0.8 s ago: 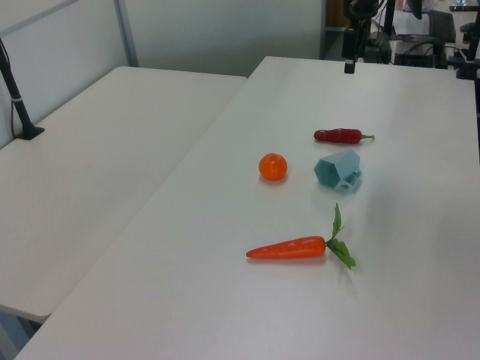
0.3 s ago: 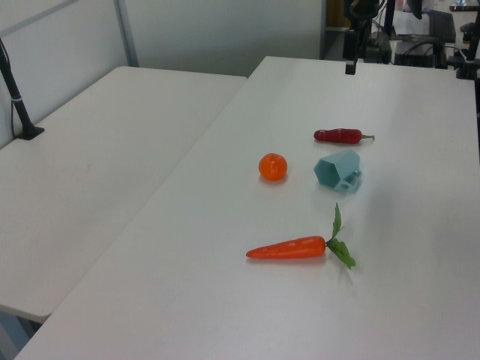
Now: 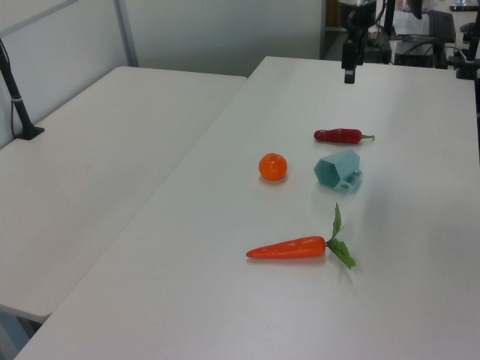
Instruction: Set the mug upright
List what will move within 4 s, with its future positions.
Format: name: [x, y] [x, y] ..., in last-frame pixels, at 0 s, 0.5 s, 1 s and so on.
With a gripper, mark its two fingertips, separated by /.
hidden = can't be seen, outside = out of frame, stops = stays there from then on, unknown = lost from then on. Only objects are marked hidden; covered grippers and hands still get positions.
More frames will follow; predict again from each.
light blue hexagonal mug: [338, 170] [338, 170] [341, 170] [346, 168] [352, 154] [329, 148] [325, 162] [323, 169] [323, 169]
gripper: [357, 67]/[348, 83] [345, 119]/[337, 146] [334, 148]/[321, 176] [349, 153]/[346, 166] [355, 147]/[355, 150] [334, 140]/[333, 143] [318, 159]/[318, 162] [317, 148]/[319, 160] [329, 103]/[326, 120]

